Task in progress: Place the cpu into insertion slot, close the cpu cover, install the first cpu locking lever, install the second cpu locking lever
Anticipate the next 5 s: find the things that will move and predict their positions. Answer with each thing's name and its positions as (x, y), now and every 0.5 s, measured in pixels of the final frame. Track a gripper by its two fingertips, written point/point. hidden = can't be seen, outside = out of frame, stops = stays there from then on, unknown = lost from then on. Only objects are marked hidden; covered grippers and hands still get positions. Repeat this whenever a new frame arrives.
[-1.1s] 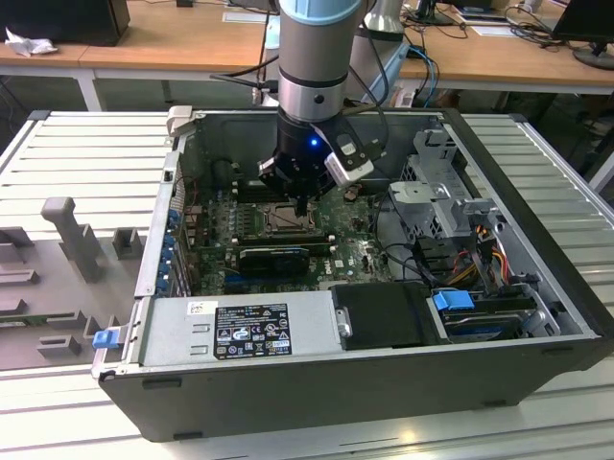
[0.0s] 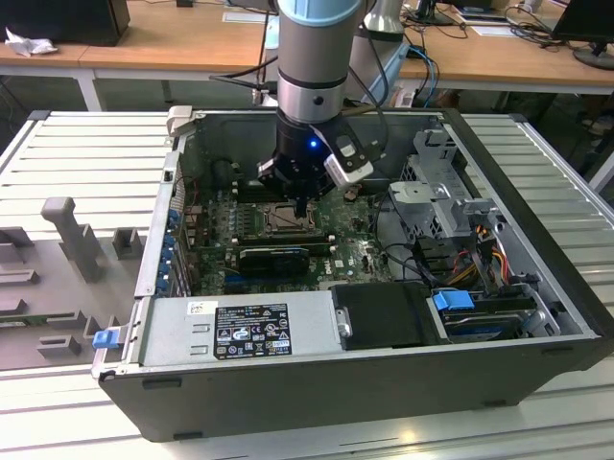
gripper: (300, 215)/(300, 215) (299, 217)/(299, 217) (299, 218)/(298, 218) (296, 219)/(296, 219) (283, 224)/(282, 224) (280, 228)/(279, 228) (277, 233)/(276, 233) (271, 234)/(271, 234) (269, 236)/(269, 236) stops

